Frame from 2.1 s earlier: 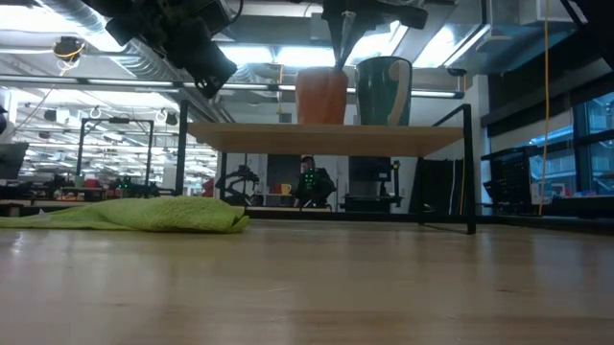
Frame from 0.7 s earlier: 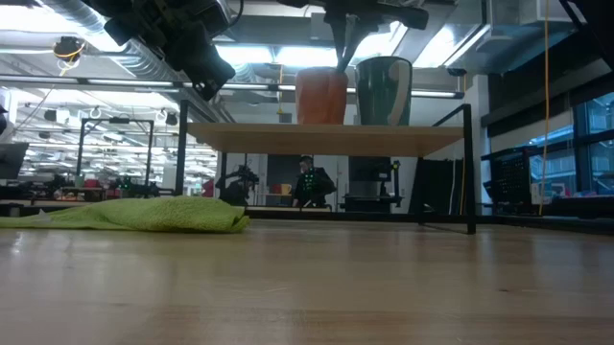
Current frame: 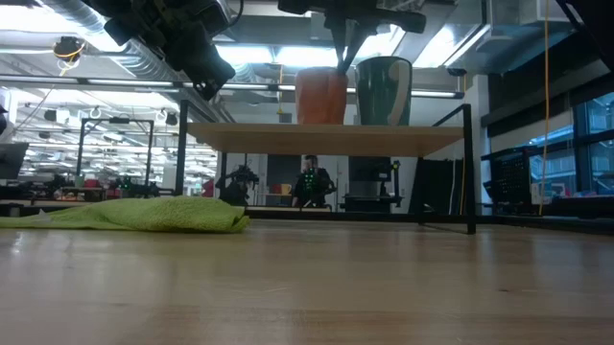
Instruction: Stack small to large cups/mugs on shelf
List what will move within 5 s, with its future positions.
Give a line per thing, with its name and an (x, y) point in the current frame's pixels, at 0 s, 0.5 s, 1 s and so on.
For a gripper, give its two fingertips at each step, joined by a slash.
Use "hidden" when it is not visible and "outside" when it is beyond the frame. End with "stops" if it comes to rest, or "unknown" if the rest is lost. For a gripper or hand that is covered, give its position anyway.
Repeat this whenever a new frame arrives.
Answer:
robot's left gripper: (230, 75)/(230, 75) (230, 75)/(230, 75) (230, 75)/(230, 75) (203, 33)/(203, 32) outside (64, 34)/(62, 33) outside outside outside outside outside
robot's right gripper: (335, 77)/(335, 77) (323, 74)/(323, 74) (328, 71)/(328, 71) outside outside outside outside outside outside outside outside

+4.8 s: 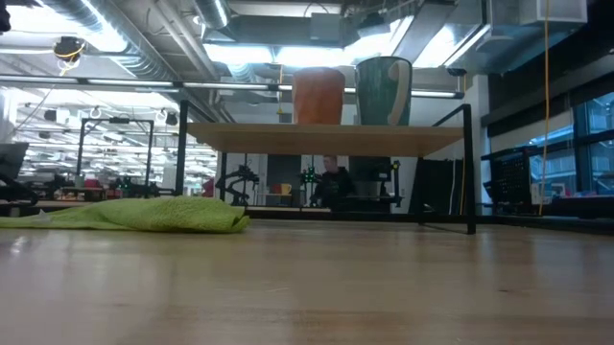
bright orange mug: hidden hidden (96, 10) (190, 40) (239, 69) (239, 90) (240, 98) (243, 98) stops
robot's left gripper: outside outside outside (220, 32)/(219, 32) (254, 71)/(254, 71) (252, 95)/(252, 95) (256, 99)/(255, 99) (259, 100)/(257, 100) (252, 72)/(249, 71) outside outside

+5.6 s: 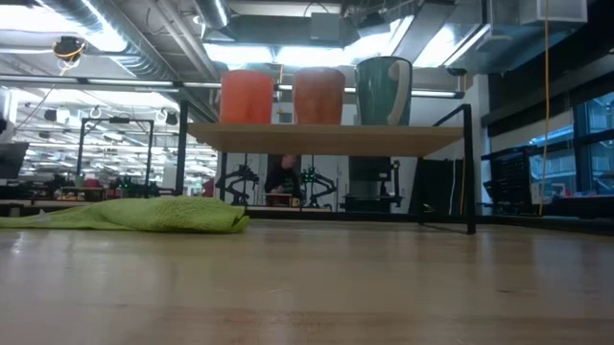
robot's left gripper: outside outside outside (136, 5)/outside (146, 80)/(142, 74) (160, 71)/(157, 66) (156, 84)/(152, 79) (156, 92)/(152, 88) stops

